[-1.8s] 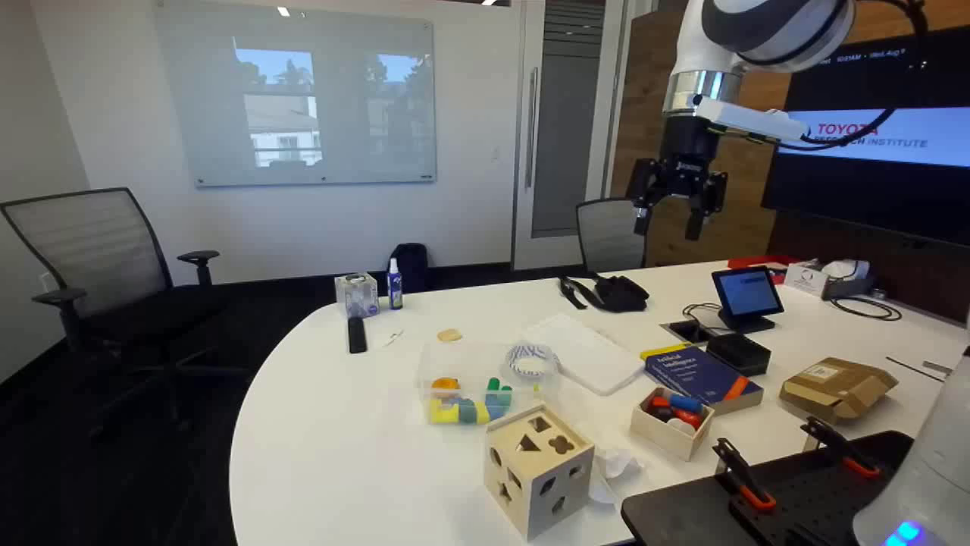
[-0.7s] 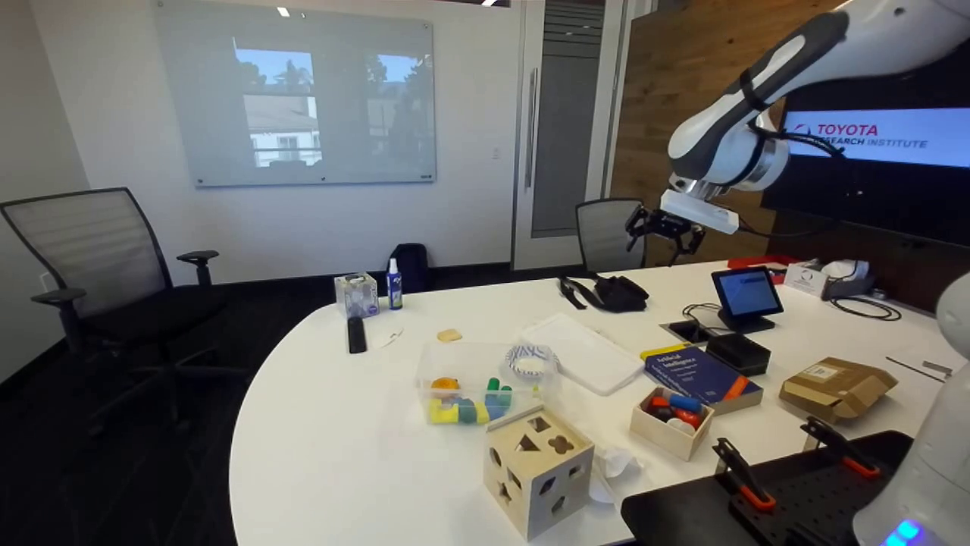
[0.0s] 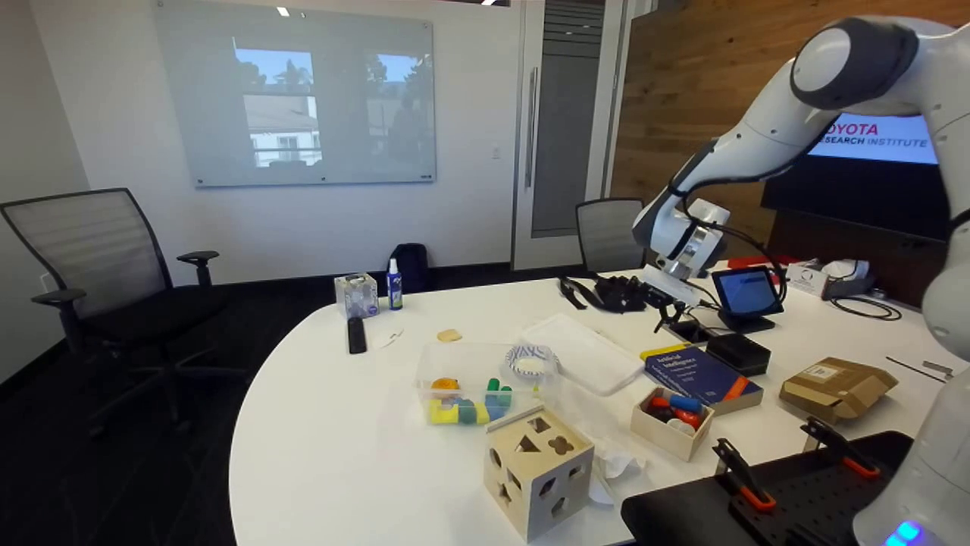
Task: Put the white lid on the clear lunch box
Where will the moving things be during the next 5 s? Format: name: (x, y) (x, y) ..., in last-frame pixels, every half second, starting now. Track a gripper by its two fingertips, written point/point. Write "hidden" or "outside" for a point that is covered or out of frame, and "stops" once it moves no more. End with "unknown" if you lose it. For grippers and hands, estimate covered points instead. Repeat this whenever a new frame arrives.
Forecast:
white plastic lid: (582, 352) (582, 352) (582, 352) (577, 350) (571, 347) (554, 322) (537, 300) (516, 313) (501, 329) (490, 342) (482, 345)
gripper: (655, 330)/(624, 313) (653, 360)/(625, 341) (647, 374)/(620, 354) (640, 377)/(616, 357) (627, 367)/(617, 357) (606, 325)/(602, 319) (591, 283)/(589, 278) (577, 298)/(575, 292) (568, 308)/(565, 302) (558, 319)/(556, 313) (548, 320)/(545, 314)

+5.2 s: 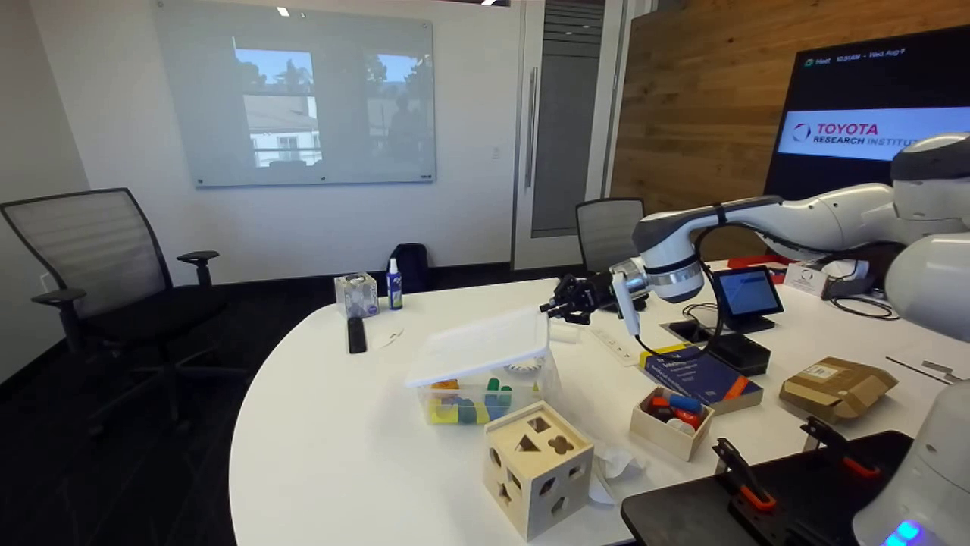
white plastic lid: (479, 344) (479, 346) (482, 351) (484, 357) (487, 361) (487, 362) (489, 361) (492, 365) stops
gripper: (544, 318)/(542, 313) (543, 324)/(540, 319) (548, 335)/(545, 330) (555, 346)/(552, 341) (558, 357)/(555, 352) (558, 360)/(555, 355) (558, 359)/(555, 354) (565, 368)/(556, 357) (578, 380)/(556, 358) (579, 376)/(554, 358) (570, 374)/(544, 358)

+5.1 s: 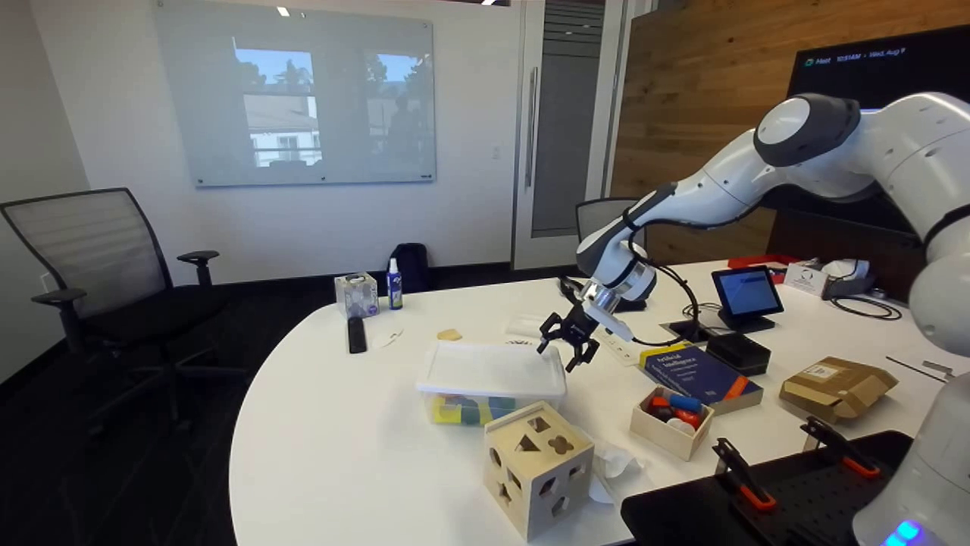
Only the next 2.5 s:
gripper: (567, 371)/(541, 354) (560, 346)/(533, 330) (555, 358)/(527, 346) (556, 379)/(527, 369) (554, 375)/(525, 364) (547, 342)/(518, 329)

